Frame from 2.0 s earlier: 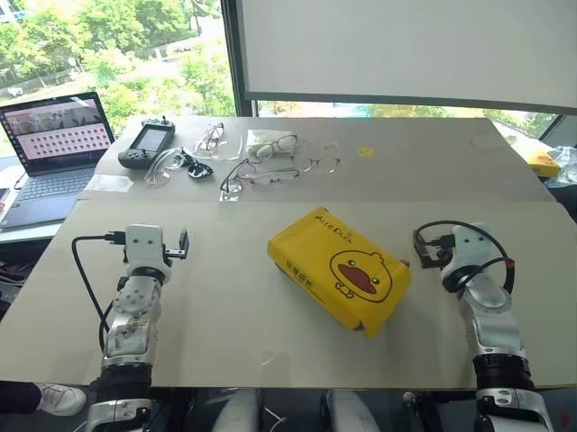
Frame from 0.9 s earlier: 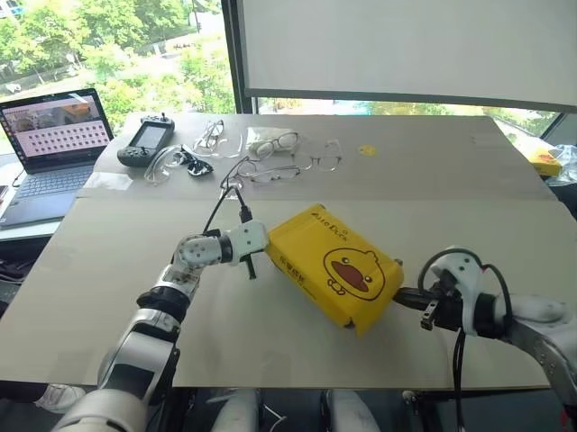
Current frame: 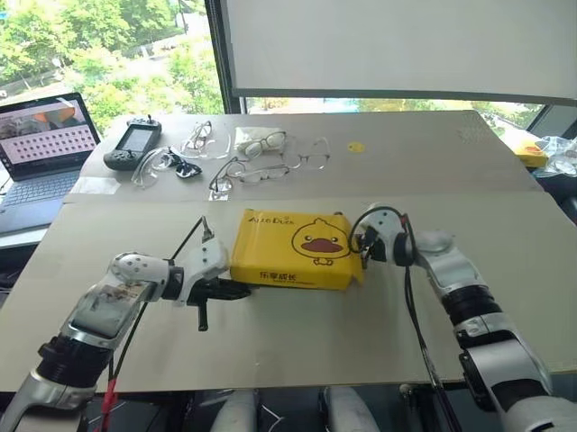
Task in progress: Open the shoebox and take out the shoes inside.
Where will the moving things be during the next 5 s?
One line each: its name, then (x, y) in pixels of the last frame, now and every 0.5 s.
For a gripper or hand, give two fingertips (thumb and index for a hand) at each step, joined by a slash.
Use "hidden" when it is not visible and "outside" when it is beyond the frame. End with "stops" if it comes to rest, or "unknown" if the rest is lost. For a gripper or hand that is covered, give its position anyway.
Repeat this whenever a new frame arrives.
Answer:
yellow duck shoebox: (296, 251) (296, 251) (288, 251) (298, 268) (306, 285) (306, 282) (298, 268) (295, 267) stops
left gripper: (252, 293)/(251, 288) (224, 292)/(223, 288) (230, 261)/(229, 257) (238, 279)/(237, 274) (223, 287)/(217, 272) (194, 275)/(180, 242) (190, 279)/(179, 241) (188, 281)/(179, 239) (197, 275)/(186, 235) (206, 269)/(194, 230) (210, 273)/(197, 234)
right gripper: (353, 237)/(354, 242) (360, 255)/(361, 259) (349, 239)/(350, 243) (359, 258)/(360, 263) (374, 276)/(375, 280) (378, 265)/(379, 268) (354, 216)/(356, 219) (340, 187)/(341, 190) (334, 217)/(333, 222) (328, 248)/(326, 254) (327, 259)/(326, 267)
human hand: outside outside (18, 205)/(31, 214) (18, 207)/(30, 215) (22, 210)/(33, 216) (22, 203)/(32, 210) (14, 193)/(23, 204) (11, 181)/(18, 193) outside outside outside

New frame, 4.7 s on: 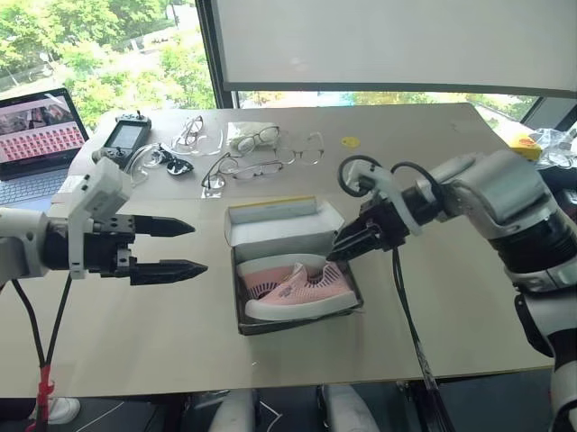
yellow duck shoebox: (292, 267) (292, 267) (293, 267) (296, 265) (296, 262) (292, 259) (288, 255) stops
pink child's shoe: (303, 295) (303, 295) (304, 295) (308, 293) (311, 280) (314, 260) (318, 240) (316, 214) (361, 202) (395, 199) (395, 204)
pink child's shoe: (281, 275) (281, 275) (283, 275) (286, 273) (286, 269) (283, 264) stops
left gripper: (208, 268)/(196, 229) (211, 276)/(198, 237) (213, 281)/(200, 242) (215, 282)/(202, 243) (217, 281)/(204, 242) (218, 280)/(205, 241) (219, 279)/(206, 240) (221, 280)/(209, 241) (222, 278)/(211, 239) (225, 277)/(215, 238) (227, 278)/(219, 239)
right gripper: (327, 254)/(325, 260) (327, 262)/(327, 272) (329, 266)/(330, 278) (334, 266)/(334, 274) (329, 249)/(330, 257) (316, 219)/(318, 225) (303, 190)/(305, 194) (318, 156)/(321, 161) (366, 168)/(368, 172) (399, 181)/(401, 185) (371, 189)/(373, 205)

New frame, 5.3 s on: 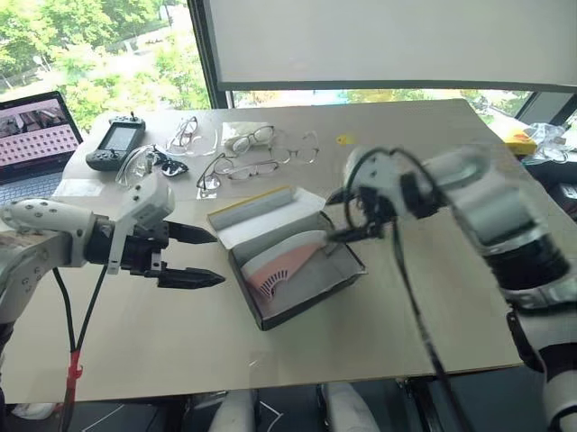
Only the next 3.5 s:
yellow duck shoebox: (285, 257) (285, 257) (272, 258) (269, 250) (273, 246) (269, 247) stops
pink child's shoe: (282, 262) (282, 262) (269, 259) (280, 230) (390, 91) (432, 173) (437, 194) (449, 207)
left gripper: (225, 279)/(218, 240) (223, 285)/(212, 247) (223, 283)/(213, 245) (226, 280)/(219, 241) (233, 280)/(227, 241) (239, 278)/(235, 240) (234, 278)/(230, 240) (231, 271)/(225, 235)
right gripper: (325, 203)/(326, 238) (311, 232)/(308, 254) (298, 227)/(296, 236) (306, 199)/(307, 208) (419, 111)/(421, 117) (442, 193)/(445, 203) (445, 208)/(451, 231) (478, 210)/(491, 242)

